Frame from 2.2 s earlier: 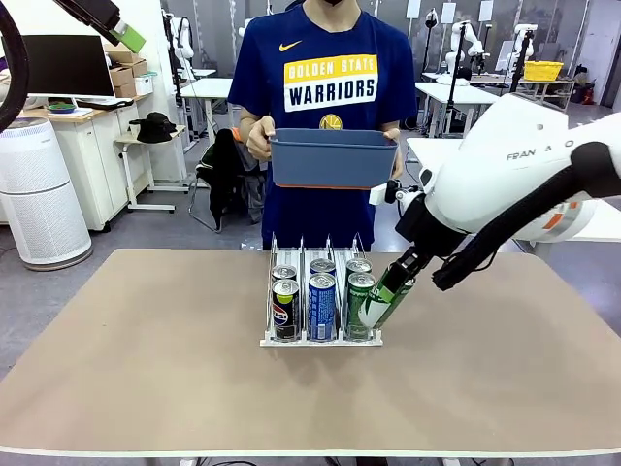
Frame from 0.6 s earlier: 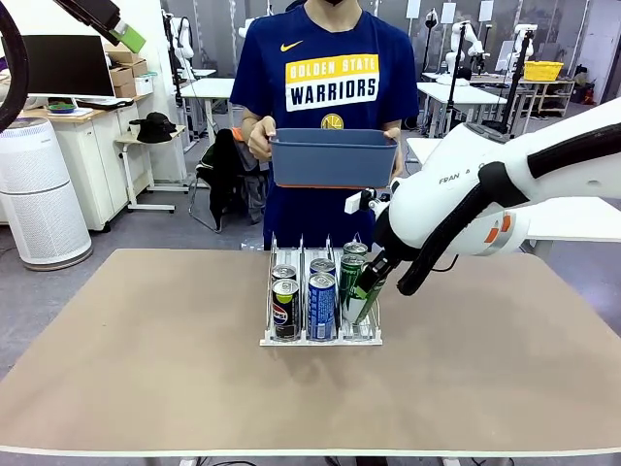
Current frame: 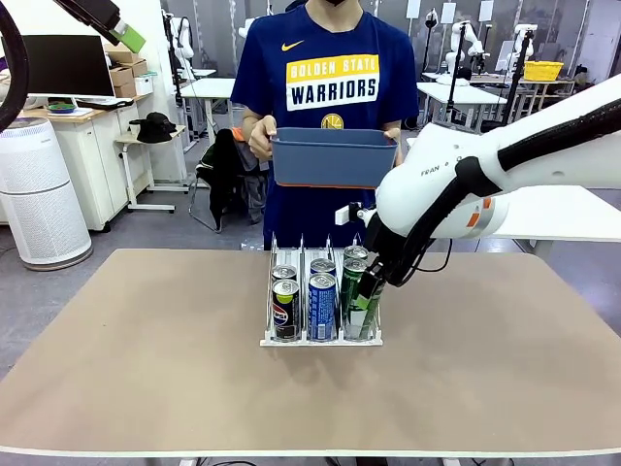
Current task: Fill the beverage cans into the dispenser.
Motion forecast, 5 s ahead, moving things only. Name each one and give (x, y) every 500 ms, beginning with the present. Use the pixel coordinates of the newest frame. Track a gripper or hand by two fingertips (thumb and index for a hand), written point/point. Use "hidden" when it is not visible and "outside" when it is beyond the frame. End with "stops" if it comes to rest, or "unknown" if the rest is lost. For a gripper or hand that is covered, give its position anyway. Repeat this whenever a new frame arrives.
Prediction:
hand on the left: (273, 133)/(271, 148) (273, 132)/(271, 147) (272, 132)/(271, 147) (273, 133)/(271, 148) (273, 135)/(272, 149) (274, 136)/(272, 150) (274, 136)/(272, 150) (277, 139)/(272, 152) (280, 140)/(270, 153) (283, 137)/(271, 152) (305, 139)/(295, 145)
robot's right gripper: (373, 294)/(356, 310) (378, 270)/(356, 288) (395, 257)/(371, 274) (391, 259)/(367, 276) (388, 254)/(365, 270) (433, 153)/(422, 158) (470, 69)/(459, 68) (485, 19)/(469, 18) stops

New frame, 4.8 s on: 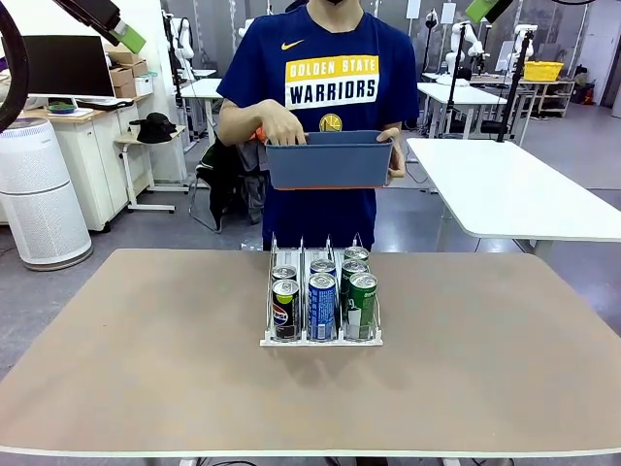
black Pepsi can: hidden (303, 130) (272, 97) (203, 104) (190, 112) (200, 123) (211, 128) (214, 129) (212, 129) stops
blue-grey plastic bin: (329, 160) (324, 156) (325, 155) (315, 157) (298, 161) (311, 161) (320, 162) stops
hand on the left: (304, 142)/(293, 148) (301, 127)/(293, 134) (268, 91)/(263, 104) (222, 100)/(187, 112) (208, 105)/(173, 122) (217, 112)/(183, 131) (228, 115)/(193, 135) (230, 116)/(195, 136) (229, 116)/(194, 136) stops
hand on the right: (377, 139)/(389, 172) (374, 137)/(383, 171) (376, 138)/(385, 172) (363, 140)/(374, 174) (347, 144)/(359, 178) (361, 144)/(371, 178) (369, 145)/(379, 179) stops
robot's left gripper: (140, 47)/(122, 39) (140, 47)/(122, 39) (140, 47)/(122, 39) (140, 47)/(122, 39) (140, 47)/(122, 39) (140, 47)/(122, 39) (140, 47)/(122, 39) (140, 47)/(122, 39) (140, 47)/(122, 39) (141, 50)/(123, 42) (153, 71)/(133, 54)

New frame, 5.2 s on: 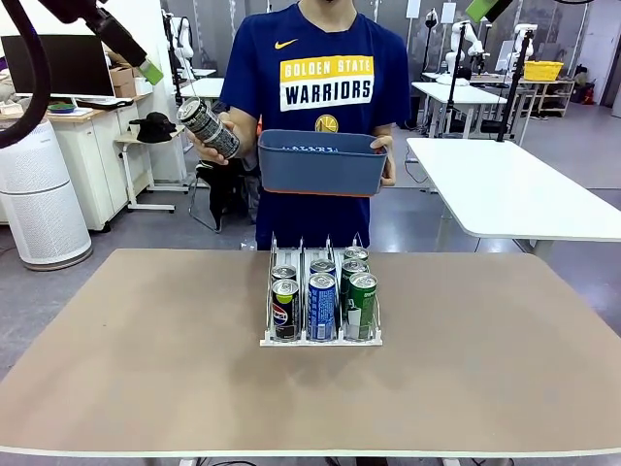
robot's left gripper: (157, 78)/(139, 59) (177, 90)/(164, 70) (188, 100)/(175, 81) (189, 105)/(176, 86) (198, 124)/(185, 106) (202, 125)/(190, 108) (204, 127)/(195, 114) (205, 128)/(198, 117) stops

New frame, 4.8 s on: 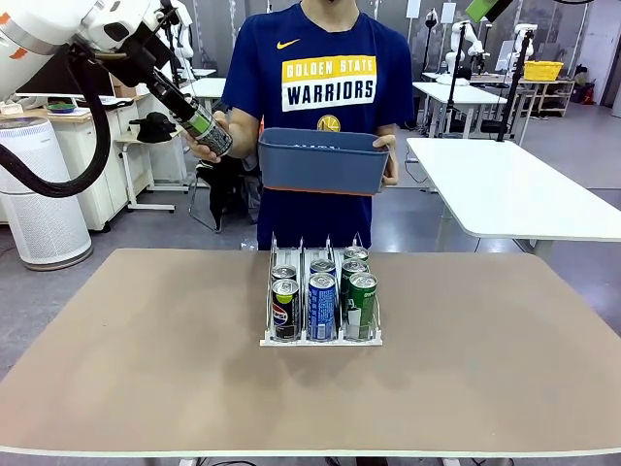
black Pepsi can: (203, 126) (203, 126) (203, 126) (203, 126) (204, 130) (209, 144) (214, 161) (219, 172) (238, 191) (260, 211) (268, 238)
blue-grey plastic bin: (323, 161) (324, 161) (326, 161) (327, 160) (335, 160) stops
hand on the left: (217, 115)/(188, 138) (233, 118)/(213, 149) (248, 122)/(239, 161) (264, 126)/(264, 172) (284, 135)/(274, 170) stops
hand on the right: (374, 144)/(383, 179) (374, 143)/(385, 178) (375, 142)/(386, 177) (376, 141)/(387, 177) (386, 137)/(396, 174) stops
robot's left gripper: (206, 128)/(198, 118) (205, 129)/(198, 118) (205, 129)/(198, 118) (205, 129)/(198, 118) (206, 129)/(199, 119) (212, 142)/(201, 135) (226, 164)/(211, 158) (231, 173)/(215, 166) (241, 185)/(222, 181) (277, 206)/(251, 201) (285, 245)/(259, 236)

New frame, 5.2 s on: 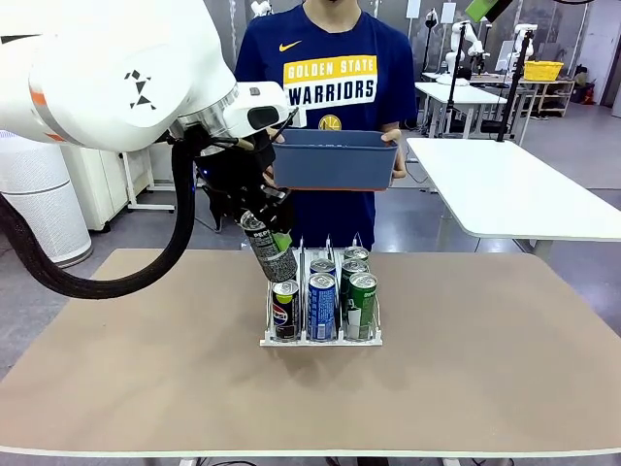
black Pepsi can: (269, 246) (274, 265) (275, 287) (276, 304) (277, 306) (276, 308) (276, 304) (279, 297) (283, 299) (288, 302) (288, 302)
black Pepsi can: (285, 310) (285, 310) (285, 310) (285, 310) (286, 309) (287, 306) (288, 297) (288, 290) stops
black Pepsi can: (284, 295) hidden hidden hidden hidden hidden (284, 282) hidden hidden hidden hidden
robot's left gripper: (285, 245)/(259, 236) (289, 257)/(262, 249) (294, 296)/(266, 288) (290, 302)/(262, 295) (293, 303)/(265, 295) (289, 309)/(263, 301) (287, 303)/(262, 295) (294, 298)/(270, 292) (297, 290)/(273, 284) (304, 301)/(280, 295) (304, 301)/(280, 296)

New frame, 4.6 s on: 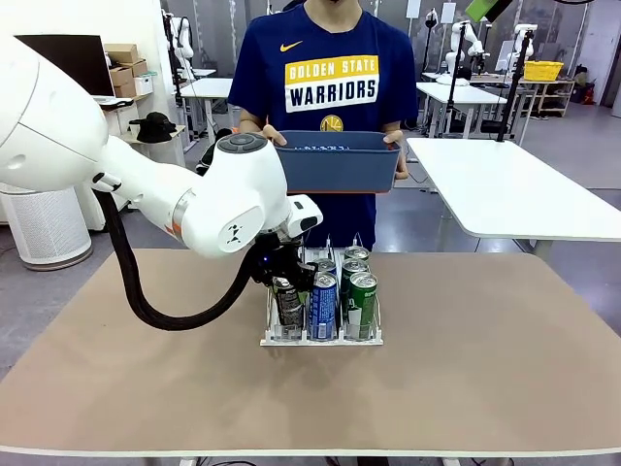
robot's left gripper: (304, 301)/(280, 295) (303, 301)/(280, 296) (297, 304)/(273, 298) (298, 307)/(268, 300) (301, 298)/(264, 290) (306, 280)/(265, 270) (305, 281)/(264, 272) (314, 261)/(276, 253) (228, 223)/(197, 215) (189, 141)/(166, 134) (196, 96)/(171, 87)

